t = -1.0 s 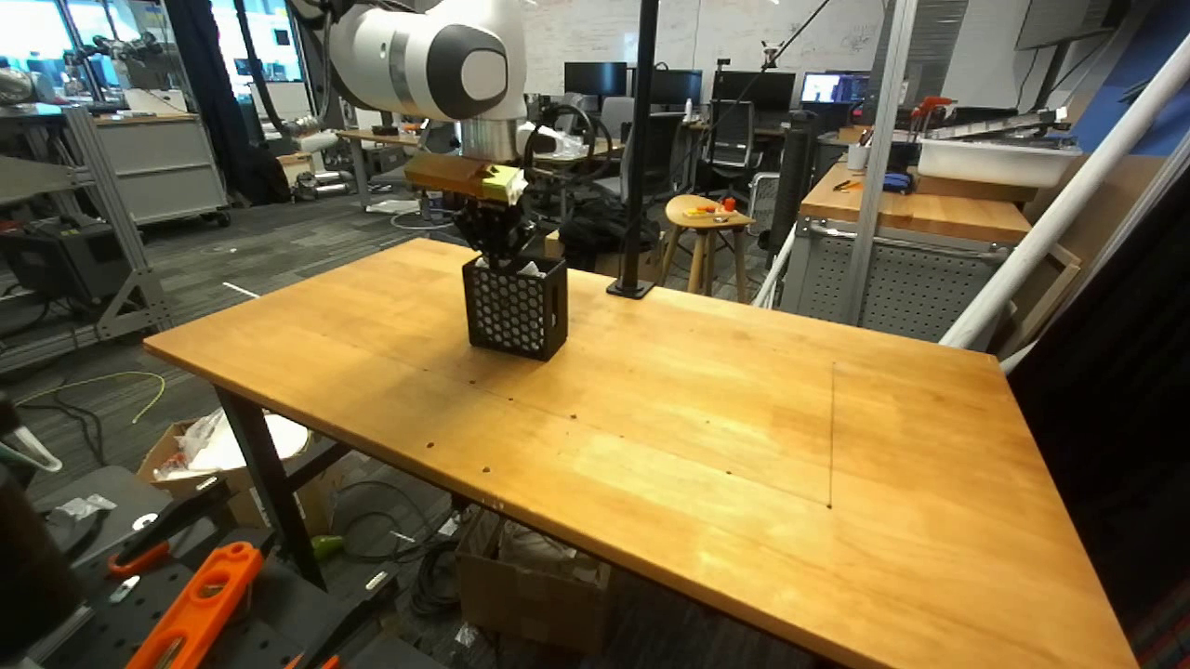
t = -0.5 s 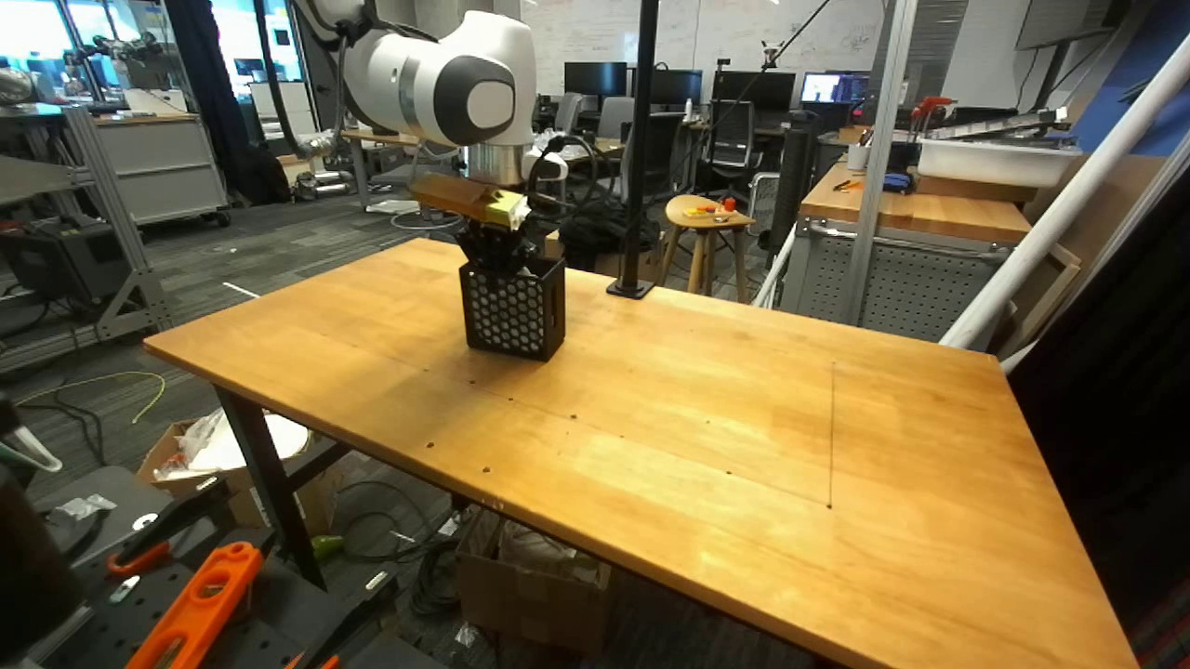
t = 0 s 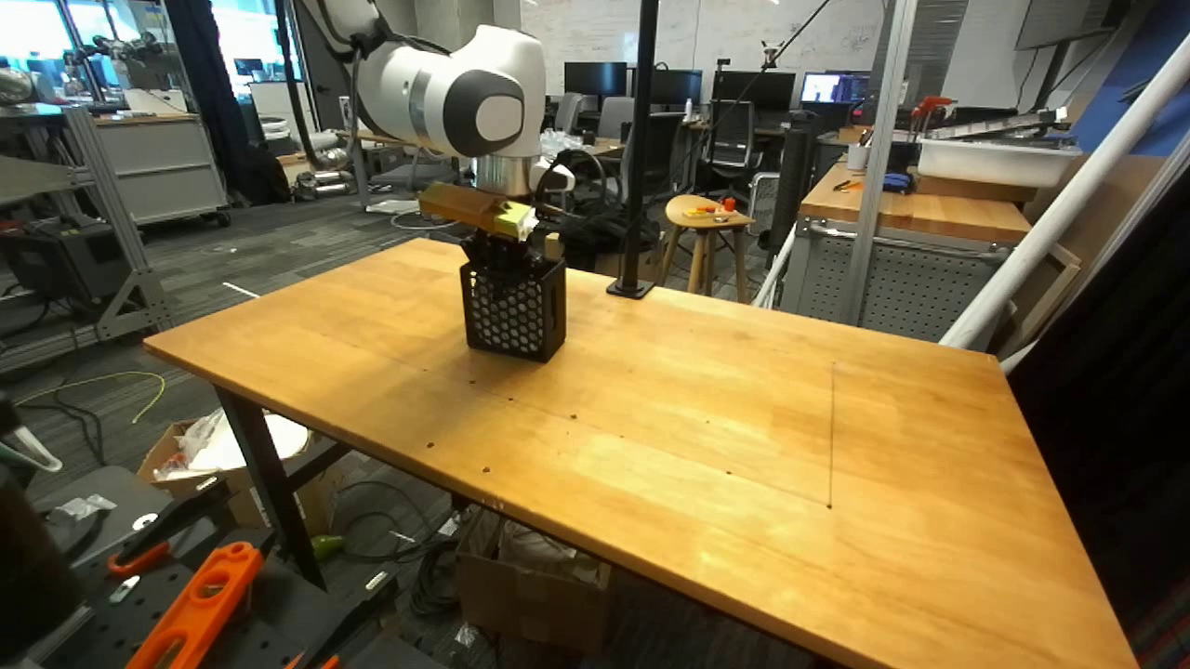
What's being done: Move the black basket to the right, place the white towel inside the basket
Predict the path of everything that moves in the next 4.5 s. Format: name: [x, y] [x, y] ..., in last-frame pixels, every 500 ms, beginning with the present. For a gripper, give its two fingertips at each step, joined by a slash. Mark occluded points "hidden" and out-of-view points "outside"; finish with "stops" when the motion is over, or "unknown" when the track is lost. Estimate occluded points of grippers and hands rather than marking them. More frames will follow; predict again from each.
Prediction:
gripper: [502, 306]/[501, 306] [508, 285]/[508, 285] [517, 263]/[516, 263] [526, 272]/[525, 272] [531, 285]/[530, 285] [529, 317]/[528, 317] [530, 320]/[529, 320] [528, 309]/[528, 309] [517, 262]/[517, 262] [513, 233]/[512, 233]

